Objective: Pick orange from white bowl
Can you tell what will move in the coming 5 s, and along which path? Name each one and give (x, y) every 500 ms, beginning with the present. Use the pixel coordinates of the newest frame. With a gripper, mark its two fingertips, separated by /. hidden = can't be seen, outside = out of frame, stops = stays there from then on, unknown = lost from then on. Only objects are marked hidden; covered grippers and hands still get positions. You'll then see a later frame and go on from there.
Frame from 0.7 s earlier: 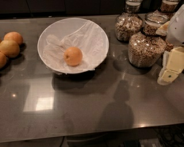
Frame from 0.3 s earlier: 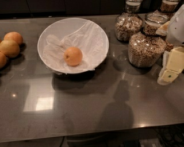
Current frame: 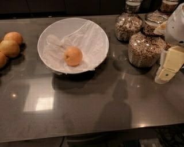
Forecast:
robot gripper: (160, 81)/(155, 32) (137, 70)/(133, 24) (129, 66)/(125, 22) (117, 65)/(114, 23) (106, 62)/(103, 21) (95, 58)/(93, 18) (88, 58)/(85, 20) (82, 60)/(79, 26) (80, 60)/(77, 30) (78, 61)/(75, 33) (76, 62)/(73, 38)

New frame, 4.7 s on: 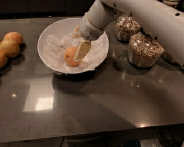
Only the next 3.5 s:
orange: (73, 56) (73, 56) (73, 56) (73, 56) (72, 56) (72, 56) (73, 54) (74, 52)
robot gripper: (77, 60)/(73, 36) (76, 62)/(72, 39) (75, 65)/(72, 42) (74, 66)/(71, 45) (74, 65)/(72, 47) (74, 65)/(72, 47) (74, 63)/(72, 45) (75, 62)/(72, 42)

